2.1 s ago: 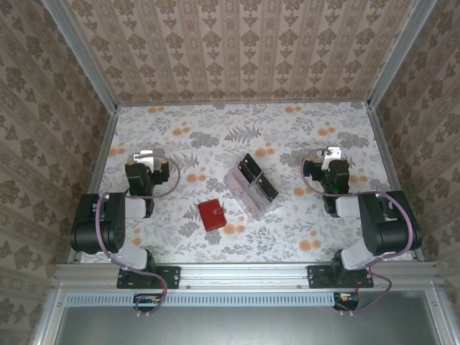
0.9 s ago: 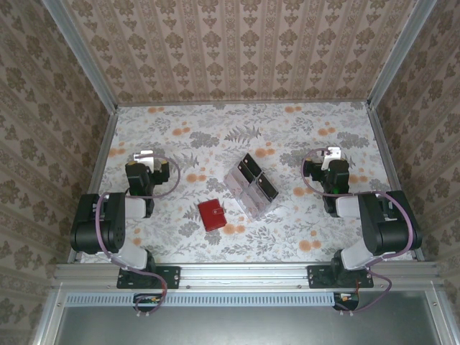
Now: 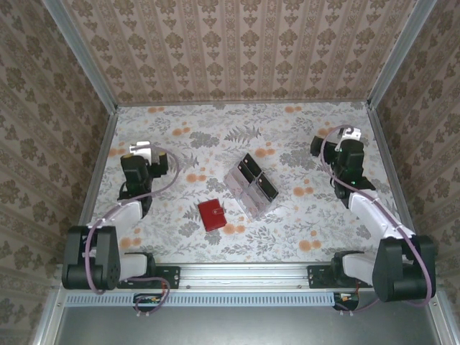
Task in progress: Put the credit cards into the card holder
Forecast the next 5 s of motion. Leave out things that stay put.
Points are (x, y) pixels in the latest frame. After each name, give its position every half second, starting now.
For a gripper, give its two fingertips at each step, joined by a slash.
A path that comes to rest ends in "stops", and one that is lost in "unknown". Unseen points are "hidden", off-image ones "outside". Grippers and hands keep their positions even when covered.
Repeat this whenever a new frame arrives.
clear acrylic card stand: (252, 187) (252, 187) (252, 187) (253, 187) (263, 185) (271, 182) stops
pale pink credit card: (249, 204) (249, 204) (249, 204) (249, 204) (259, 201) (266, 198) stops
robot's left gripper: (131, 153)/(158, 149) (135, 158)/(160, 147) (139, 176)/(162, 163) (137, 176)/(160, 163) (137, 177)/(160, 163) (139, 178)/(162, 164) (138, 181)/(162, 168) (134, 185)/(157, 170) stops
robot's right gripper: (321, 134)/(347, 141) (256, 166)/(274, 163) (214, 193)/(230, 189) (207, 191)/(223, 189) (219, 188)/(235, 186) (225, 180)/(240, 178) (212, 201)/(227, 195) (209, 205)/(223, 199) (209, 207)/(220, 200) stops

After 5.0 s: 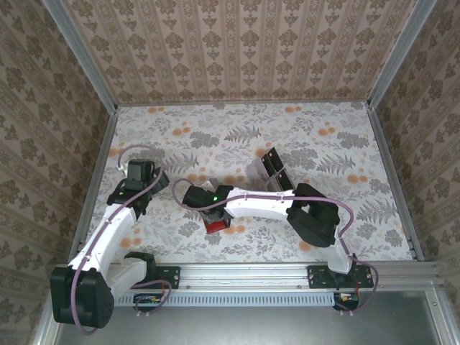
red card holder: (213, 217) (214, 216) (216, 216) (218, 215) (219, 214) (221, 213) (220, 209) (219, 204) (217, 200) (215, 198) (214, 198)
robot's left gripper: (135, 185)/(157, 170) (135, 185)/(157, 170) (135, 185)/(158, 170) (156, 188)/(176, 174) (166, 188)/(186, 175) (169, 189)/(189, 177) (178, 191)/(197, 179) (188, 191)/(204, 178) (196, 187)/(207, 175) (209, 181)/(214, 174) (209, 179)/(210, 178)
robot's right gripper: (207, 209)/(220, 201) (213, 210)/(222, 205) (216, 206)/(217, 205) (224, 198)/(225, 198) (224, 205)/(234, 202) (225, 204)/(230, 204) (227, 203)/(228, 203) (226, 194)/(226, 194) (225, 186)/(225, 186) (223, 184)/(223, 184) (221, 184)/(226, 187)

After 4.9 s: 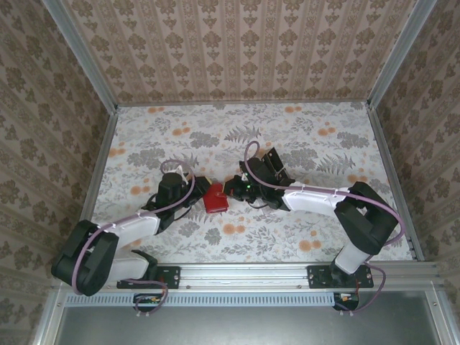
red card holder: (215, 198) (210, 201) (210, 201) (209, 201) (209, 201) (213, 204) (213, 205) (215, 205) (216, 206) (216, 207) (217, 209)
robot's left gripper: (210, 178)/(210, 177) (205, 178)/(206, 178) (204, 179)/(205, 178) (204, 177)/(205, 177) (204, 179)/(205, 178) (200, 183)/(210, 177) (197, 187)/(210, 180) (199, 187)/(211, 181) (201, 188)/(213, 182) (203, 189)/(214, 184) (203, 192)/(207, 190)
robot's right gripper: (222, 185)/(223, 185) (221, 180)/(233, 181) (207, 190)/(223, 187) (208, 193)/(219, 190) (223, 193)/(224, 193) (222, 190)/(222, 190) (218, 191)/(218, 191) (218, 188)/(218, 188) (219, 189)/(219, 189) (219, 188)/(219, 188) (230, 189)/(231, 189)

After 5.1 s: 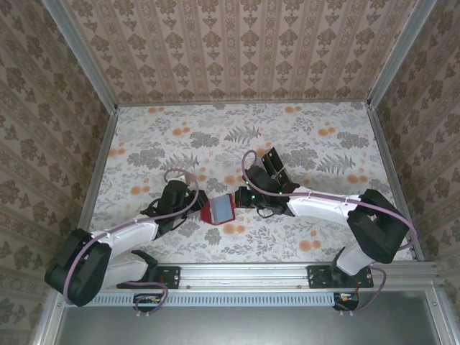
red card holder: (218, 210) (215, 211) (213, 212) (212, 213) (210, 211) (209, 210) stops
robot's left gripper: (201, 193)/(206, 191) (192, 200)/(201, 196) (185, 200)/(197, 195) (185, 203)/(196, 200) (192, 188)/(206, 184) (200, 210)/(212, 204) (192, 201)/(204, 196) (191, 195)/(203, 190) (190, 199)/(201, 194) (190, 205)/(200, 201) (190, 204)/(200, 199)
robot's right gripper: (235, 193)/(235, 193) (236, 197)/(244, 197) (219, 197)/(225, 197) (224, 206)/(230, 206) (223, 206)/(229, 207) (224, 205)/(228, 207) (222, 206)/(226, 208) (215, 195)/(223, 196) (214, 196)/(222, 197) (212, 200)/(221, 200) (206, 199)/(214, 200)

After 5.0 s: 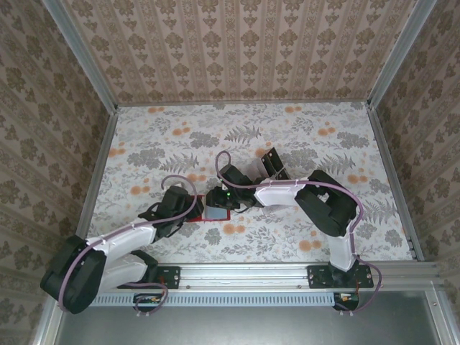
robot's left gripper: (190, 204)/(200, 199) (185, 204)/(198, 200) (191, 206)/(206, 205) (195, 205)/(209, 204) (195, 205)/(207, 204) (194, 205)/(209, 203) (192, 203)/(207, 201) (175, 203)/(195, 198) (170, 207)/(193, 199) (165, 200)/(188, 190) (166, 191)/(189, 181)
robot's right gripper: (206, 199)/(214, 200) (204, 197)/(213, 200) (203, 196)/(212, 199) (202, 196)/(212, 199) (208, 196)/(218, 200) (209, 196)/(219, 200) (206, 195)/(216, 199) (186, 191)/(197, 194) (185, 194)/(196, 195) (218, 159)/(230, 160) (247, 173)/(257, 171)

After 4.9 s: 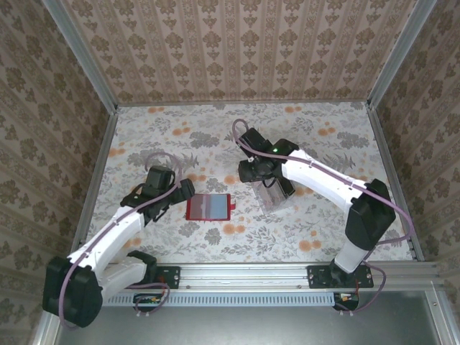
pale pink credit card: (266, 198) (266, 198) (266, 198) (266, 198) (266, 198) (265, 197) (262, 194) (254, 176) (236, 186) (223, 195) (213, 203)
robot's left gripper: (166, 191)/(188, 182) (171, 185)/(193, 176) (173, 185)/(194, 176) (173, 185)/(195, 176) (174, 185)/(196, 176) (175, 184)/(197, 175) (177, 184)/(198, 174) (177, 180)/(198, 170) (172, 182)/(193, 171) (165, 186)/(188, 175) (164, 189)/(187, 178)
robot's right gripper: (243, 170)/(254, 168) (260, 180)/(268, 177) (262, 188)/(269, 185) (263, 191)/(270, 188) (264, 192)/(268, 190) (266, 194)/(267, 193) (263, 185)/(263, 185) (252, 164)/(253, 164) (237, 184)/(238, 184) (217, 193)/(217, 193) (214, 202)/(214, 202)

